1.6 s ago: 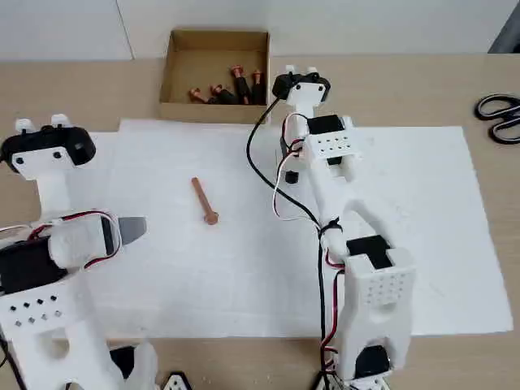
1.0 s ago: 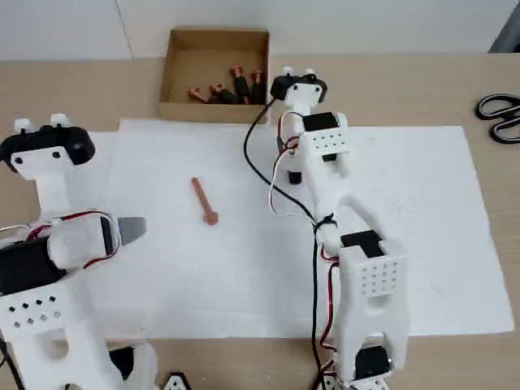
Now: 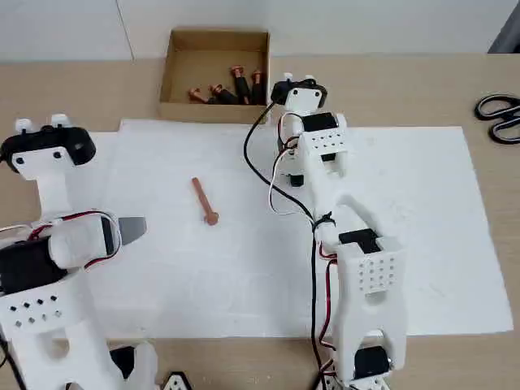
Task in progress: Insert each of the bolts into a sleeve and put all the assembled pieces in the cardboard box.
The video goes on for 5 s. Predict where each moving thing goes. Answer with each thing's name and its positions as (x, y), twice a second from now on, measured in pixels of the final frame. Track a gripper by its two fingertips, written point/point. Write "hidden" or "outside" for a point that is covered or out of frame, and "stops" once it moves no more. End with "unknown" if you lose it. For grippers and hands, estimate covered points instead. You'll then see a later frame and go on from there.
copper bolt: (205, 202) (204, 204) (202, 206) (203, 206) (206, 206) (204, 206) (204, 206) (199, 208) (193, 209) (195, 209) (187, 177)
black sleeve: (296, 175) (299, 186) (301, 197) (301, 198) (303, 198) (302, 196) (326, 155) (336, 157) (345, 159) (351, 160) (351, 160)
left gripper: (85, 227)/(145, 222) (85, 227)/(145, 222) (85, 227)/(145, 222) (85, 227)/(145, 222) (85, 227)/(145, 222) (85, 227)/(145, 222) (122, 221)/(166, 226) (146, 220)/(178, 223) (170, 218)/(190, 221) (188, 218)/(201, 220) (175, 187)/(184, 192)
right gripper: (285, 169)/(307, 167) (288, 182)/(310, 179) (292, 195)/(312, 192) (290, 196)/(311, 193) (291, 196)/(312, 193) (294, 193)/(310, 191) (318, 150)/(334, 149) (327, 151)/(344, 151) (336, 152)/(354, 153) (342, 153)/(360, 154) (342, 153)/(360, 154)

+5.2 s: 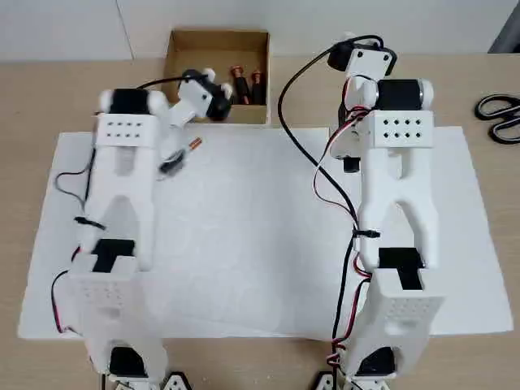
copper bolt: (180, 156) (195, 192) (201, 193) (207, 195) (208, 195) (208, 195) (208, 195) (208, 195) (208, 200) (208, 202) (203, 206)
left gripper: (162, 167)/(171, 173) (179, 188)/(179, 199) (178, 169)/(180, 182) (177, 150)/(180, 165) (152, 116)/(179, 119) (138, 119)/(179, 105) (158, 168)/(191, 147) (181, 200)/(207, 178) (188, 210)/(212, 190) (186, 212)/(205, 195) (183, 210)/(195, 198)

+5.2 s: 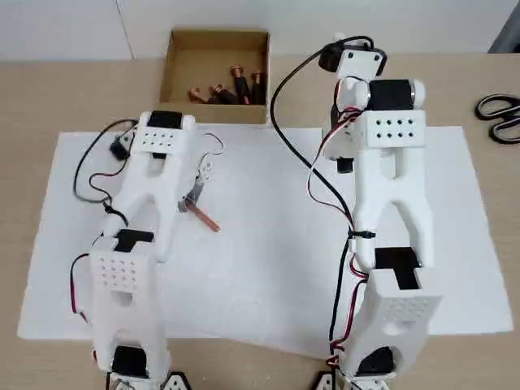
copper bolt: (197, 212) (190, 179) (179, 128) (190, 117) (201, 106) (217, 109) (239, 132) (261, 156) (266, 161) stops
black sleeve: (344, 161) (344, 161) hidden hidden hidden (296, 191) (291, 199) (285, 206) (276, 214) stops
left gripper: (182, 210)/(192, 202) (184, 167)/(196, 167) (169, 104)/(185, 102) (182, 102)/(201, 99) (195, 100)/(217, 96) (211, 107)/(234, 104) (232, 130)/(253, 127) (253, 152)/(272, 150) (258, 158)/(277, 155) (257, 163)/(276, 162) (258, 160)/(278, 158)
right gripper: (336, 154)/(353, 154) (336, 154)/(353, 154) (357, 122)/(379, 122) (330, 146)/(352, 144) (302, 171)/(325, 166) (284, 189)/(307, 183) (280, 199)/(301, 191) (276, 209)/(295, 200) (269, 217)/(287, 208) stops

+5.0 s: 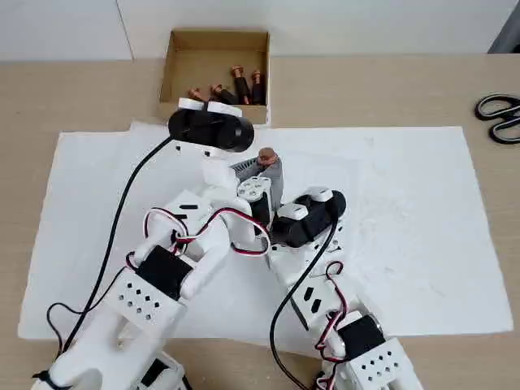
copper bolt: (266, 164) (265, 169) (267, 178) (270, 189) (271, 201) (274, 203) (275, 211) (275, 211) (281, 203) (292, 173) (278, 125)
black sleeve: (275, 214) (275, 214) (274, 214) (274, 214) (273, 213) (275, 212) (275, 214) (276, 214) (280, 208) (291, 179) (280, 129)
left gripper: (258, 160)/(278, 158) (257, 164)/(276, 162) (259, 174)/(278, 173) (262, 184)/(279, 186) (262, 198)/(280, 201) (262, 202)/(284, 208) (258, 201)/(293, 215) (247, 195)/(293, 210) (218, 187)/(278, 200) (168, 197)/(228, 202) (136, 206)/(189, 207)
right gripper: (268, 218)/(286, 209) (268, 218)/(286, 209) (266, 218)/(284, 209) (266, 218)/(284, 209) (266, 218)/(284, 209) (267, 217)/(285, 208) (267, 218)/(285, 209) (267, 218)/(285, 209) (270, 212)/(288, 203) (281, 178)/(301, 171) (271, 125)/(290, 120)

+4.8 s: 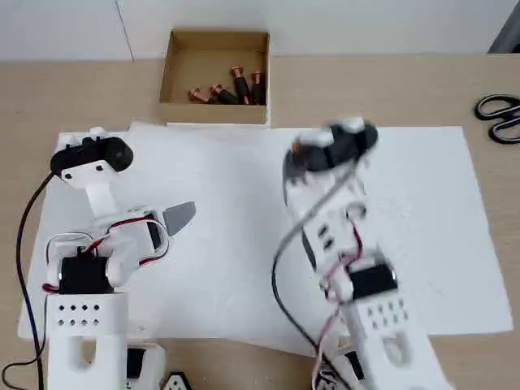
copper bolt: (299, 153) (240, 76) (228, 90) (219, 93) stops
black sleeve: (299, 160) (246, 74) (230, 90) (221, 94) stops
left gripper: (134, 203)/(194, 204) (138, 211)/(180, 214) (138, 211)/(180, 214) (137, 211)/(179, 214) (125, 203)/(172, 203) (108, 209)/(163, 209) (91, 238)/(154, 238) (108, 225)/(165, 227) (124, 214)/(177, 217) (133, 226)/(182, 230) (138, 233)/(184, 236)
right gripper: (288, 156)/(309, 150) (239, 71)/(256, 65) (224, 84)/(240, 79) (215, 78)/(245, 68) (230, 38)/(265, 21) (275, 27)/(331, 4) (396, 90)/(472, 59) (368, 140)/(426, 122) (342, 188)/(381, 182) (333, 217)/(372, 210) (328, 232)/(367, 225)

